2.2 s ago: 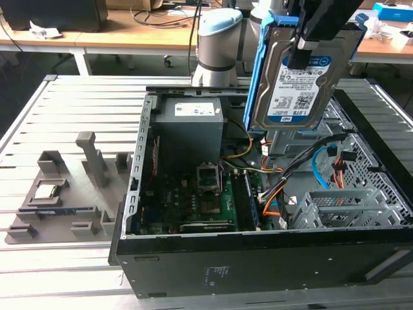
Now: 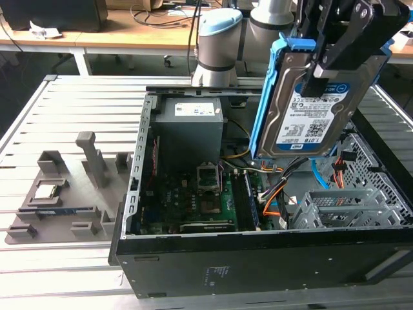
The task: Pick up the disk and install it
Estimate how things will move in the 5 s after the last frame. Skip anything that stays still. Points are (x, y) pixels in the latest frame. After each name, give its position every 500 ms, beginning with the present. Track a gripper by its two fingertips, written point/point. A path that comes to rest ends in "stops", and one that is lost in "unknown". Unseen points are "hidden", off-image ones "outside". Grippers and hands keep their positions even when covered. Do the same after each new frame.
hard drive in blue caddy: (318, 99) (321, 108) (326, 117) (332, 124) (337, 128) (345, 129) (355, 130) (365, 130) (374, 130) (376, 132) (373, 139)
black robot gripper: (311, 96)/(308, 86) (316, 106)/(313, 96) (321, 116)/(317, 106) (326, 124)/(323, 113) (333, 129)/(330, 118) (344, 130)/(340, 119) (355, 130)/(351, 119) (367, 131)/(362, 120) (378, 131)/(374, 120) (381, 134)/(376, 123) (378, 141)/(373, 130)

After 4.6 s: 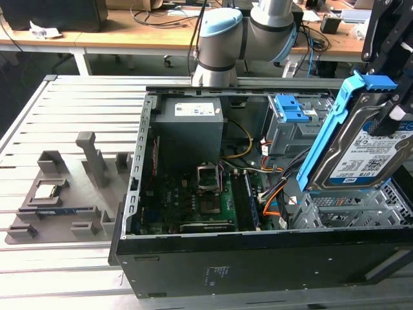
hard drive in blue caddy: (376, 133) (373, 140) (374, 142) (378, 142) (381, 142) (384, 143) (387, 143) (390, 143) (387, 149) (382, 155) (377, 161)
black robot gripper: (380, 135)/(376, 124) (377, 142)/(372, 131) (378, 144)/(373, 134) (382, 143)/(378, 133) (386, 144)/(381, 133) (389, 144)/(384, 134) (393, 144)/(388, 134) (396, 145)/(391, 134) (393, 150)/(388, 139) (389, 156)/(384, 146) (384, 162)/(380, 152)

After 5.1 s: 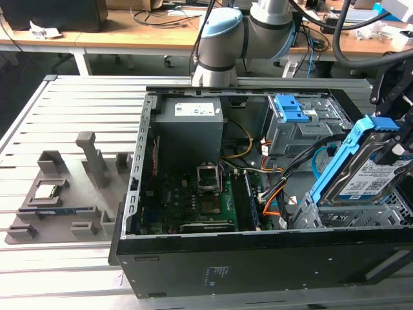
hard drive in blue caddy: (376, 163) (371, 169) (365, 177) (360, 184) (357, 187) (349, 197) (340, 209) (335, 216) stops
black robot gripper: (383, 163)/(379, 154) (379, 169)/(375, 159) (372, 177)/(368, 168) (367, 184)/(363, 174) (364, 187)/(361, 178) (362, 185)/(358, 177) (360, 183)/(355, 174) (357, 180)/(354, 175) (357, 180)/(354, 175) (358, 177)/(355, 172) (358, 171)/(355, 166)

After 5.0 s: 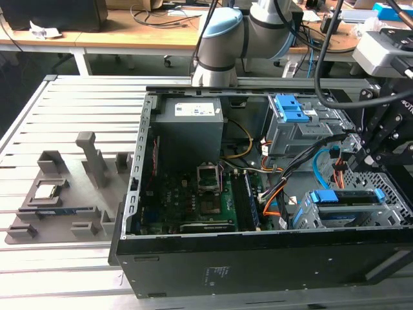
black power connector with orange and red wires: (348, 156) (348, 156) (348, 156) (348, 156) (348, 156) (348, 156) (348, 156) (348, 156) (348, 158) (354, 168) (357, 175)
black robot gripper: (358, 171)/(355, 166) (356, 168)/(352, 162) (353, 165)/(350, 158) (351, 161)/(347, 154) (350, 161)/(346, 154) (350, 162)/(346, 154) (350, 163)/(346, 154) (350, 163)/(346, 156) (350, 162)/(347, 157) (356, 174)/(353, 168) (360, 182)/(357, 177)

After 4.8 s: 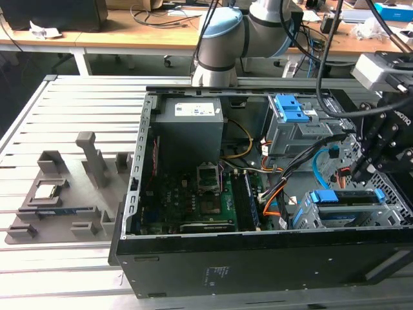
black power connector with orange and red wires: (357, 174) (358, 177) (360, 181) (361, 185) stops
black robot gripper: (359, 181)/(356, 175) (361, 185)/(358, 179) (362, 189)/(359, 183) (364, 193)/(360, 186) stops

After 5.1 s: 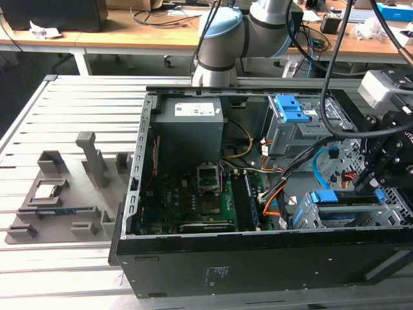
black robot gripper: (363, 193)/(359, 187) (363, 194)/(359, 187) (363, 194)/(358, 187) (364, 193)/(359, 185) (365, 192)/(360, 182) (368, 189)/(363, 178) (373, 180)/(367, 171) (377, 172)/(372, 165) (379, 169)/(374, 162) (379, 169)/(374, 162) (382, 171)/(374, 158)

